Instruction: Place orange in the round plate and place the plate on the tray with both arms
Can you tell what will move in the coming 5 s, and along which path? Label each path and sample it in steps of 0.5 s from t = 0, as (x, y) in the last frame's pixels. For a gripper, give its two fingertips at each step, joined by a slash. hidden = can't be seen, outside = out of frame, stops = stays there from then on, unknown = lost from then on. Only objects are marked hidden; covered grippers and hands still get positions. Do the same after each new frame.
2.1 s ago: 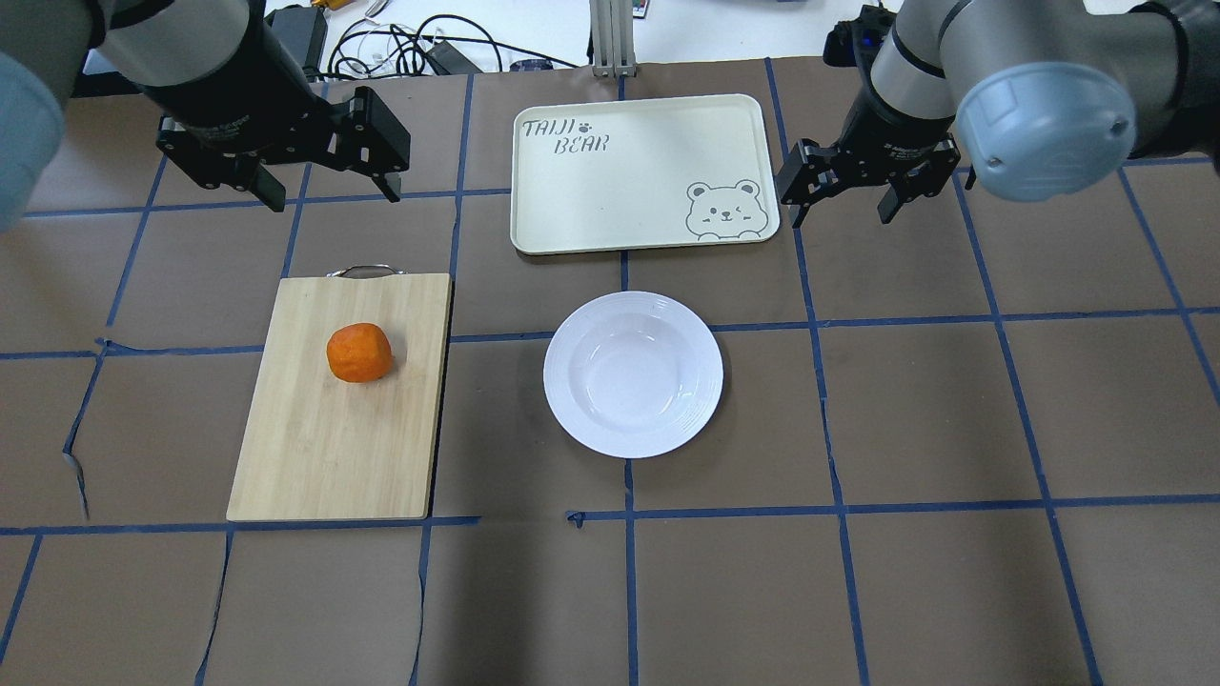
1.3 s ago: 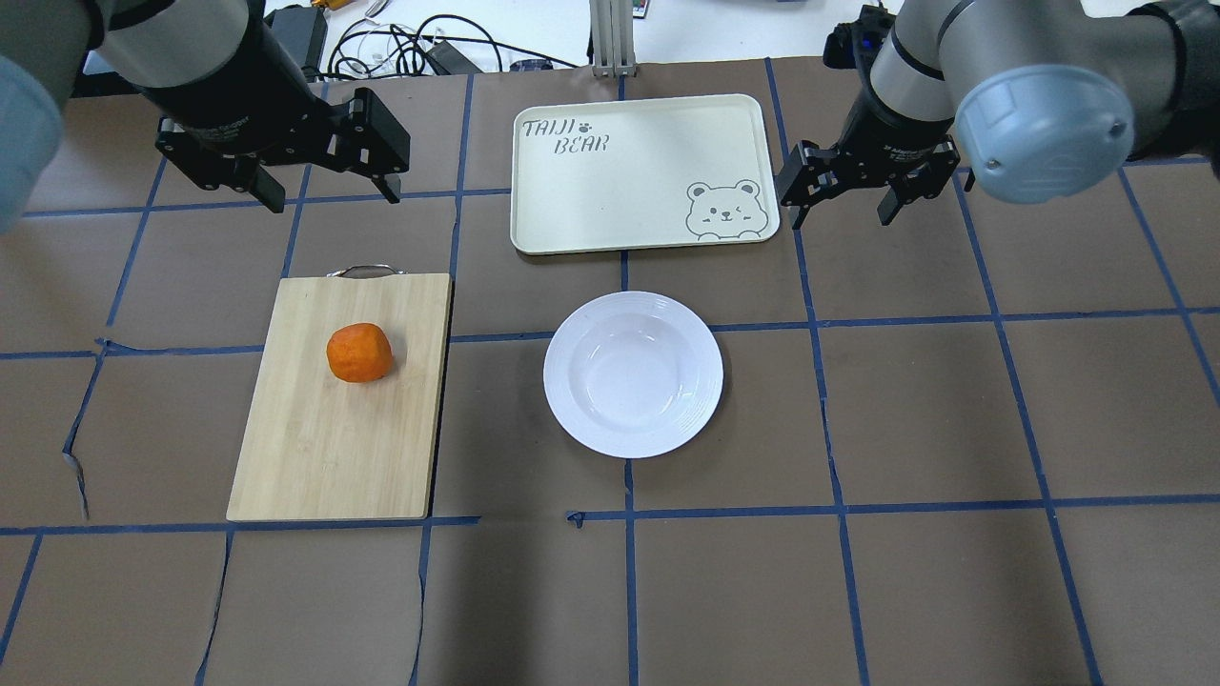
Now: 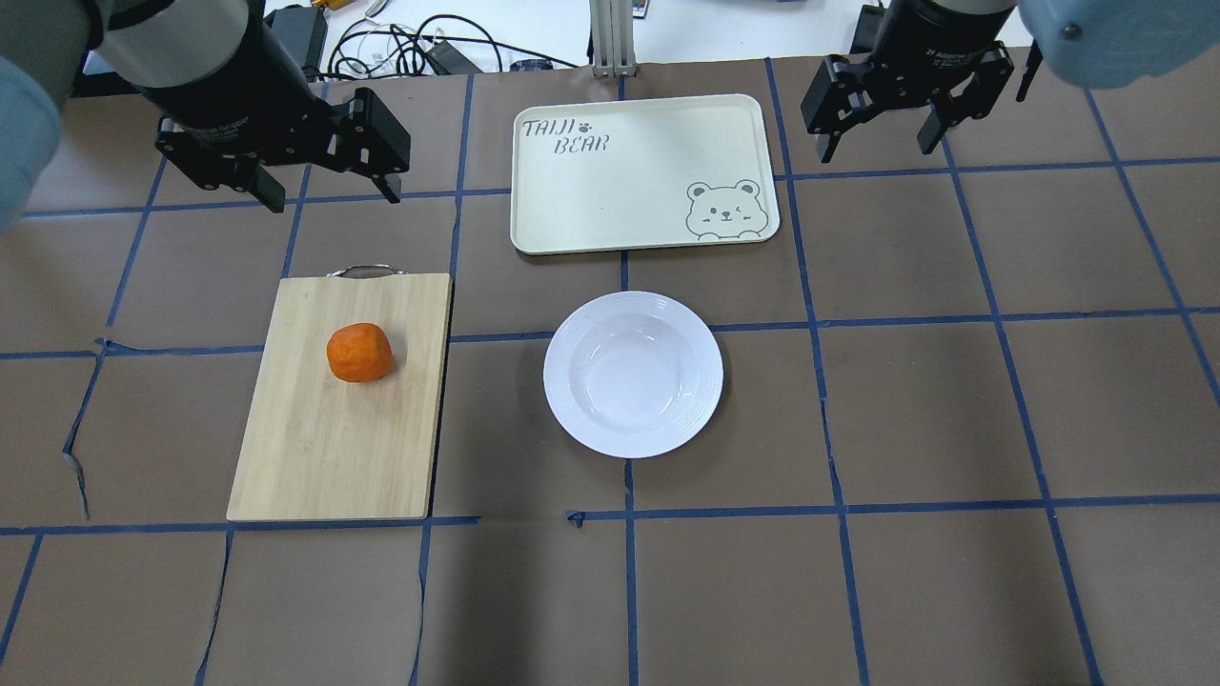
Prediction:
orange: (360, 353) (360, 353) (360, 353) (360, 353) (360, 353) (365, 349) (389, 330) (457, 339) (538, 357) (619, 375) (626, 369)
robot's left gripper: (283, 206)/(389, 195) (280, 212)/(386, 202) (280, 281)/(370, 268) (301, 327)/(377, 318) (315, 355)/(387, 347) (325, 357)/(391, 350) (353, 338)/(405, 331) (463, 351)/(516, 337) (570, 396)/(623, 380) (599, 385)/(649, 367) (573, 349)/(639, 322)
robot's right gripper: (826, 155)/(918, 148) (826, 156)/(919, 148) (824, 157)/(916, 150) (822, 159)/(913, 152) (821, 160)/(912, 154) (820, 161)/(912, 155) (821, 162)/(913, 155) (822, 166)/(913, 159) (820, 167)/(911, 160) (812, 193)/(899, 188) (775, 231)/(852, 231)

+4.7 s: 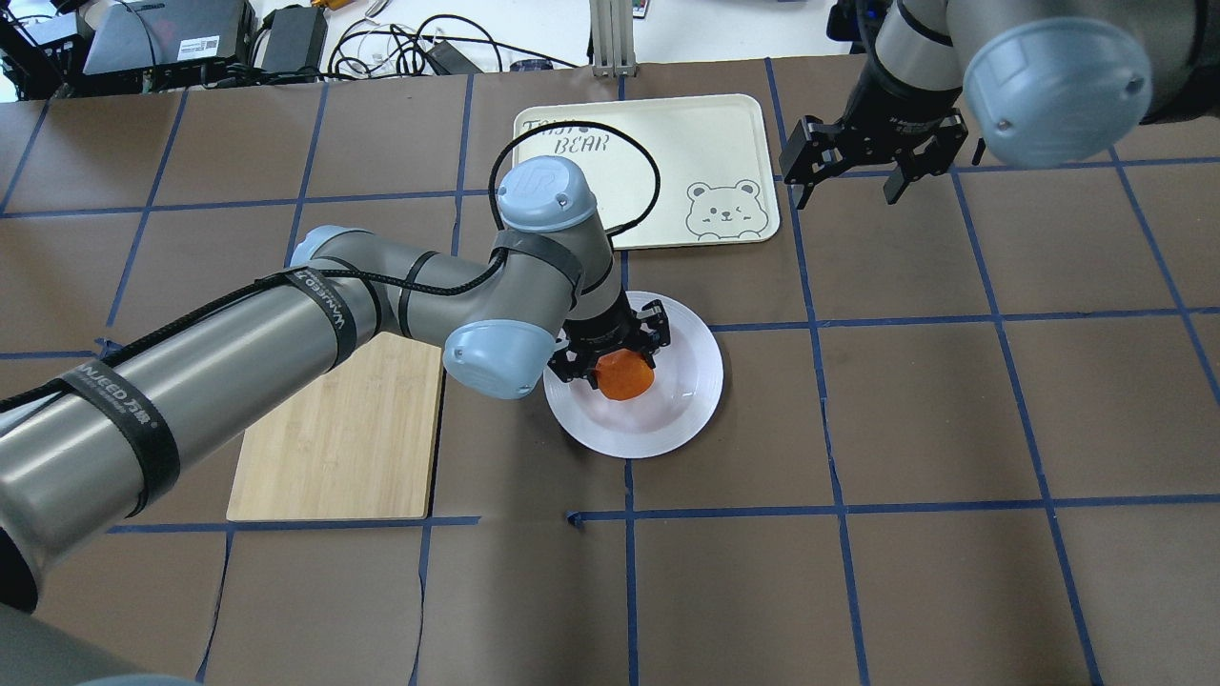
orange: (623, 372) (627, 367) (629, 364) (629, 364) (629, 364) (629, 364) (614, 362) (606, 320) (613, 263) (614, 186) (609, 157)
white round plate: (633, 373) (633, 373) (633, 373) (633, 373) (633, 373) (633, 373) (624, 372) (632, 335) (644, 262) (640, 173) (633, 150)
robot's left gripper: (600, 380)/(650, 360) (539, 320)/(607, 292) (395, 260)/(478, 244) (325, 228)/(420, 212) (306, 243)/(410, 236) (285, 237)/(391, 227) (281, 242)/(387, 232) (278, 237)/(384, 225) (267, 209)/(375, 195) (256, 214)/(366, 199) (253, 214)/(364, 199)
robot's right gripper: (800, 202)/(884, 198) (765, 249)/(839, 249) (725, 311)/(791, 316) (691, 352)/(752, 361) (684, 368)/(742, 383) (666, 365)/(722, 387) (669, 372)/(701, 387) (684, 350)/(689, 353) (698, 272)/(702, 274) (687, 171)/(691, 173) (677, 160)/(680, 162)

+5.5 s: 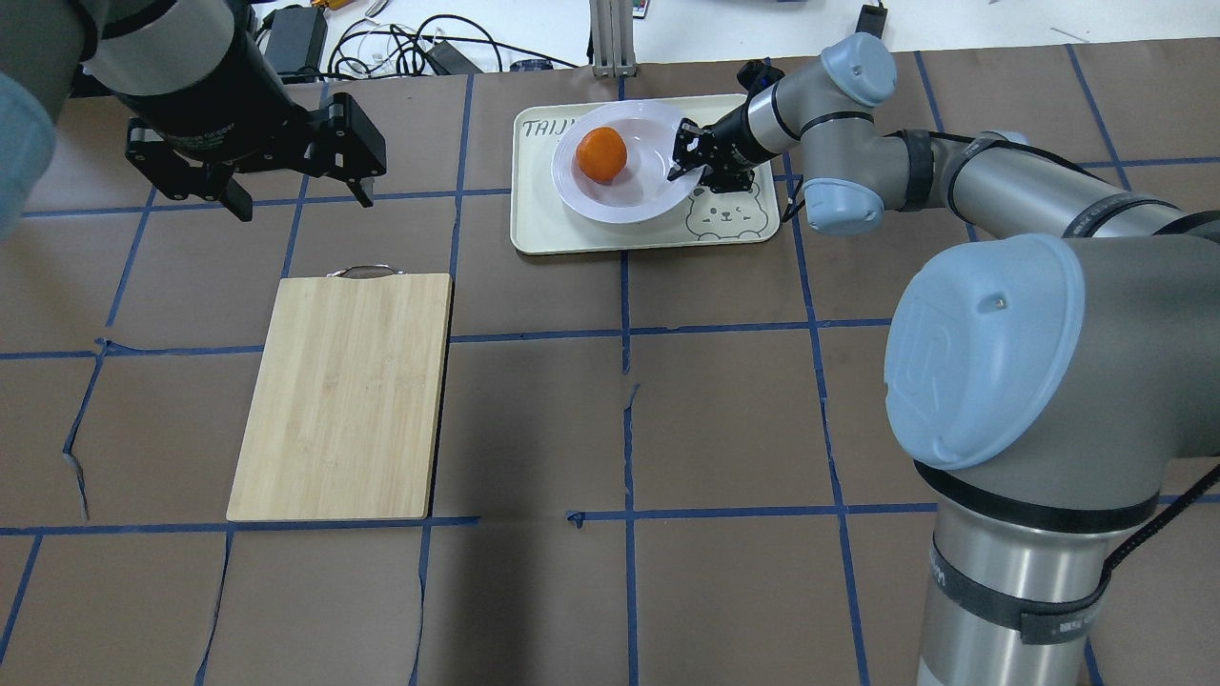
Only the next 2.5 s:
robot's right gripper: (673, 173)/(680, 179) (671, 147)/(711, 169) (733, 130)/(794, 134) (790, 120)/(869, 118) (841, 125)/(934, 111) (853, 143)/(949, 126)

